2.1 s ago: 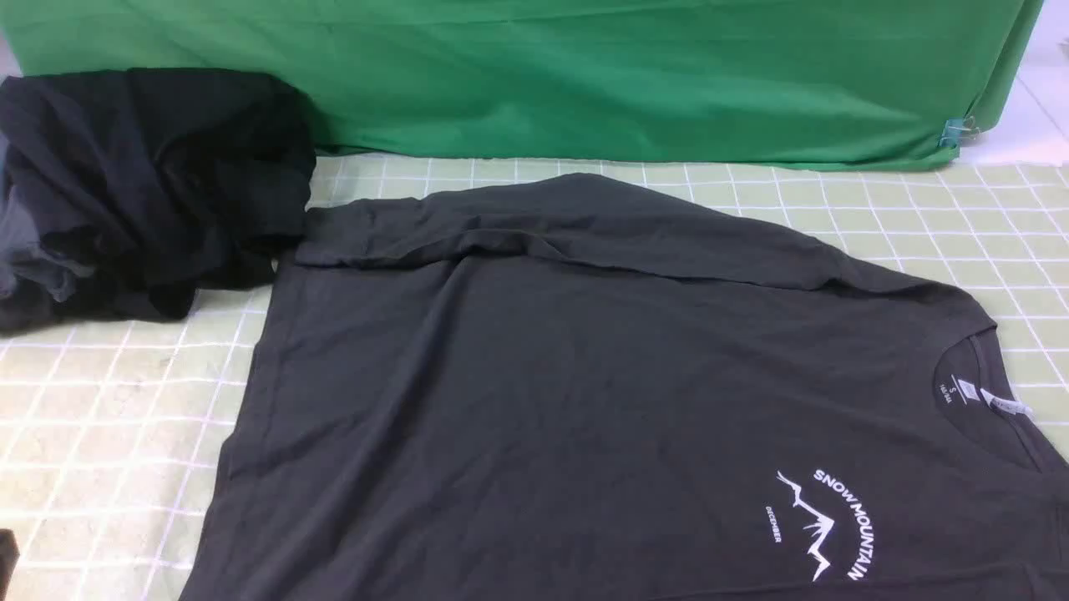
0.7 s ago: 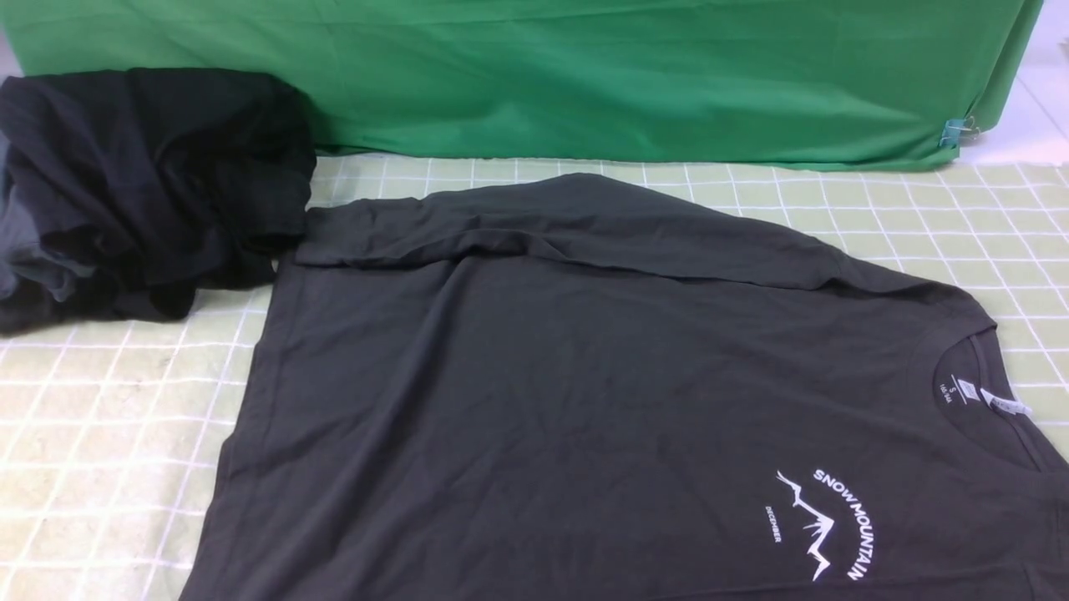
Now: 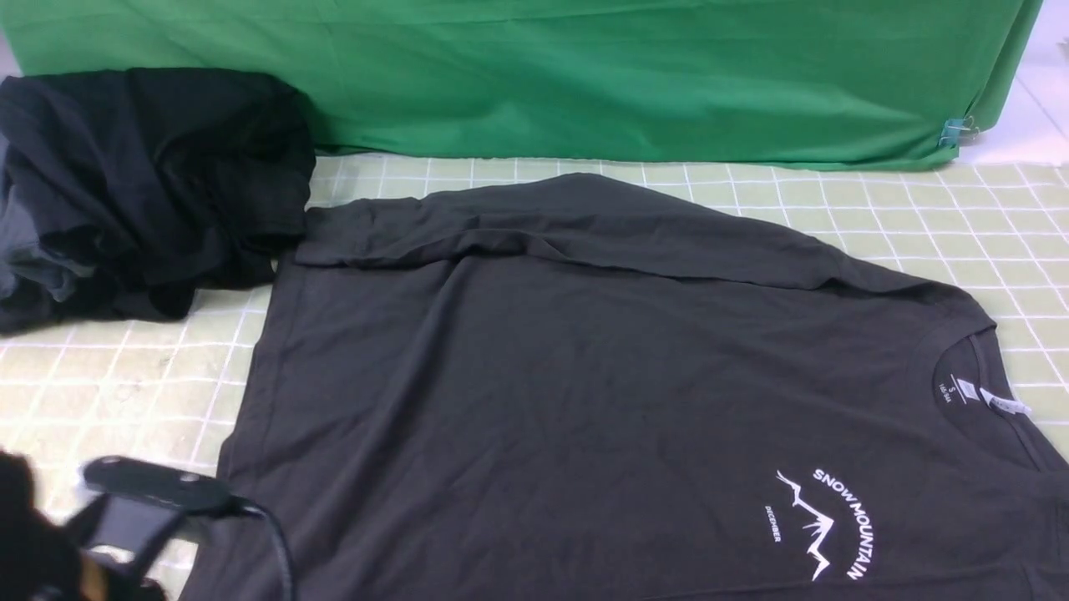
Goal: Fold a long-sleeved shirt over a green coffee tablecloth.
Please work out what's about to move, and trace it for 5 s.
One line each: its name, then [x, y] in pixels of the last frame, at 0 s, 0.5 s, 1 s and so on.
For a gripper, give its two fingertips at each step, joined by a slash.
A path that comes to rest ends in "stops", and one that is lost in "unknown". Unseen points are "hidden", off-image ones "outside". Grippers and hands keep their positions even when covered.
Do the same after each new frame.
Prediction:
robot's left gripper: outside outside outside [259, 496]/[261, 497] [245, 295]/[247, 295] [257, 316]/[259, 316] [258, 328]/[259, 328] [253, 339]/[255, 339] [259, 313]/[261, 314] [249, 283]/[270, 288] [260, 190]/[317, 193]
robot's right gripper: outside [985, 407]/[986, 406] [982, 397]/[984, 397] [982, 397]/[984, 397] [987, 506]/[990, 505] outside/[797, 594] outside outside outside outside outside

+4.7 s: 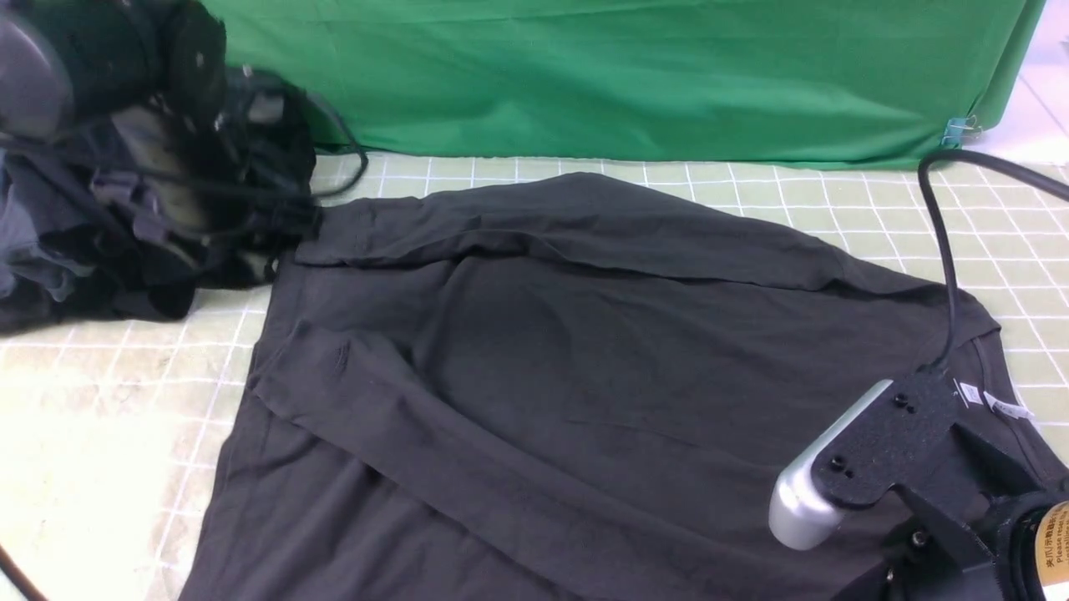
robot's left gripper: [211, 252]/[265, 261] [288, 229]/[338, 230] [294, 251]/[339, 249] [316, 230]/[319, 230] [320, 206]/[324, 206] [233, 329]/[238, 329] [232, 402]/[243, 402] [160, 578]/[245, 570] outside outside outside
robot's right gripper: outside outside outside outside outside/[856, 573] [805, 582]/[854, 540] [794, 564]/[843, 522] [796, 562]/[845, 522] [797, 559]/[847, 519] outside outside

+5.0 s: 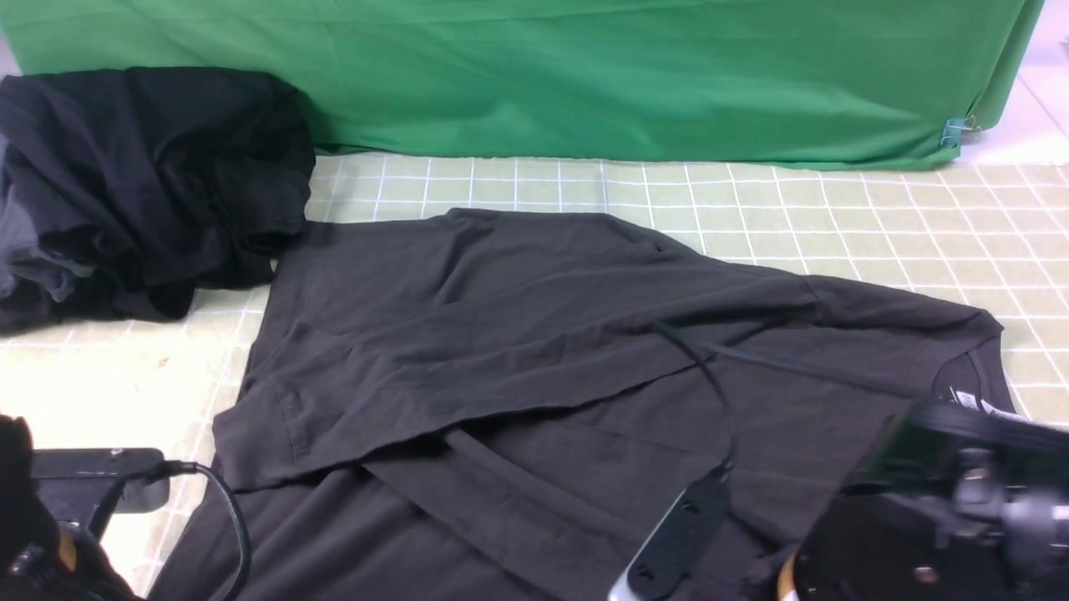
dark grey long-sleeved shirt: [596, 432] [593, 441] [583, 413] [573, 365] [578, 354] [580, 355] [580, 356] [573, 360] stops
robot's left gripper: outside outside [81, 463]/[85, 463] [207, 239]/[210, 238] [243, 236]/[255, 234] [194, 135]/[240, 130] [338, 347]/[338, 347] [285, 446]/[285, 446] [283, 444]/[284, 444] [283, 444]/[284, 444] [270, 399]/[271, 399]
robot's right gripper: outside outside [815, 513]/[820, 507] [736, 256]/[740, 254] [690, 252]/[705, 244] [761, 189]/[775, 182] [980, 308]/[1008, 304] [919, 362]/[959, 359] [938, 355]/[939, 355] [949, 329]/[959, 328] [1009, 330]/outside

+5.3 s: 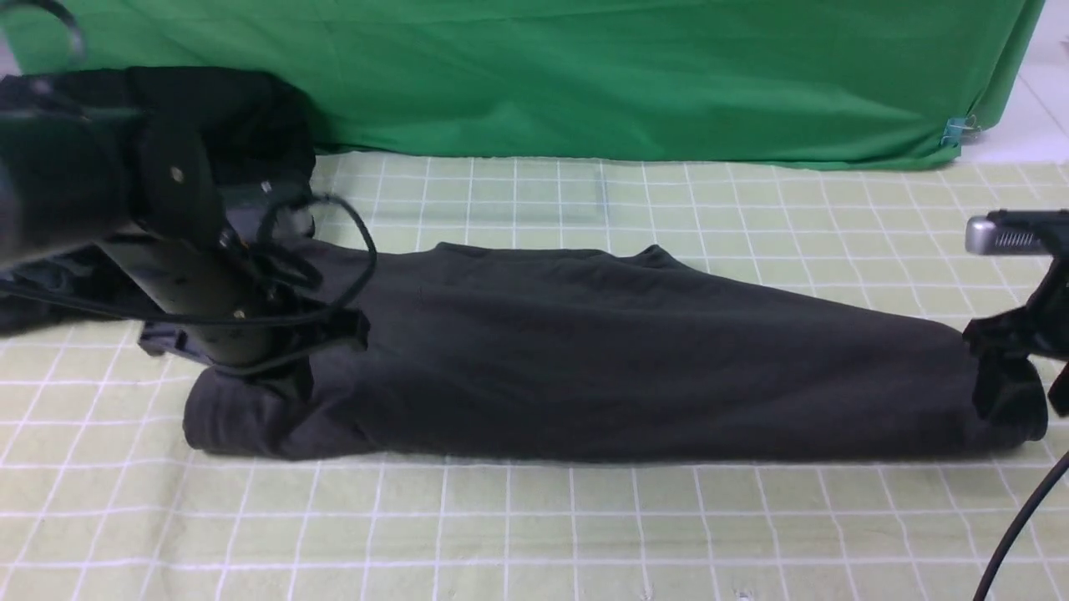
dark grey long-sleeved shirt: [571, 362] [571, 364] [593, 371] [593, 371] [591, 371] [621, 367] [561, 367] [501, 367] [490, 369] stops
robot's left gripper: [304, 389]/[305, 389] [277, 438]/[278, 438] [238, 395]/[239, 395] [246, 429]/[246, 429] [220, 379]/[221, 379] [209, 356]/[209, 355] [195, 356]/[196, 356] [117, 336]/[118, 336] [123, 337]/[124, 337] [308, 301]/[314, 299] [333, 370]/[383, 361]
robot's right gripper: [985, 405]/[1051, 406] [1039, 440]/[1043, 440] [1060, 443]/outside [1022, 448]/outside [986, 430]/[1061, 438] outside [818, 225]/[820, 224] [417, 296]/[419, 296] [287, 347]/[355, 321] [666, 164]/[667, 164] [826, 278]/[826, 278]

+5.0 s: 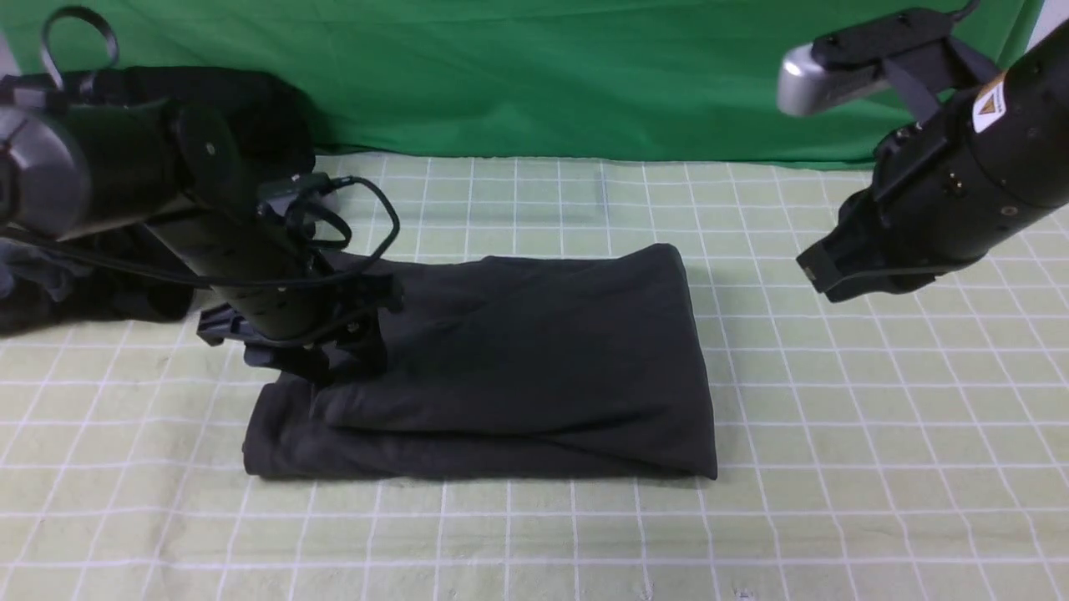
robot's left gripper: [333, 370]/[383, 361] [376, 360]/[380, 359] [298, 291]/[301, 290] [250, 313]/[289, 307] [263, 335]/[316, 325] [307, 321]/[309, 321] [300, 295]/[303, 294] [249, 282]/[298, 273] [342, 350]/[343, 350] [310, 421]/[310, 421] [228, 322]/[229, 322]
robot's right gripper: [826, 278]/[826, 278] [827, 271]/[827, 271] [825, 269]/[827, 269] [825, 269]/[827, 268] [822, 268]/[825, 267] [822, 272]/[826, 270] [823, 300]/[828, 298] [809, 294]/[814, 292] [651, 328]/[651, 328] [629, 440]/[630, 440] [845, 125]/[845, 125]

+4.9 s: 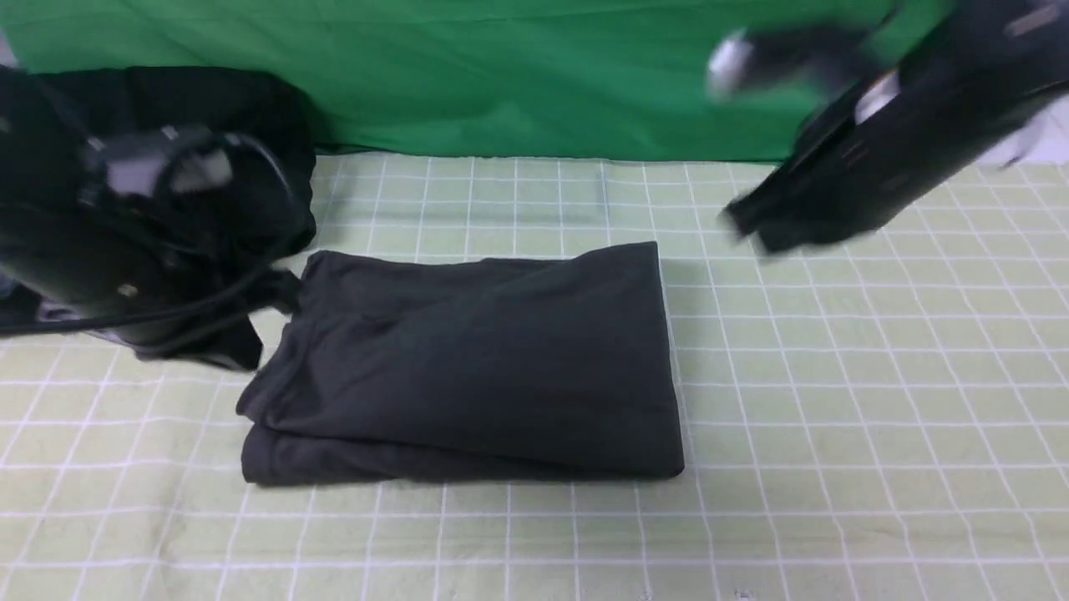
robot's left gripper: [249, 353]/[250, 353] [1, 293]/[1, 293] outside outside outside outside stops
robot's right gripper: [763, 236]/[763, 236] outside outside outside outside outside outside outside outside outside outside

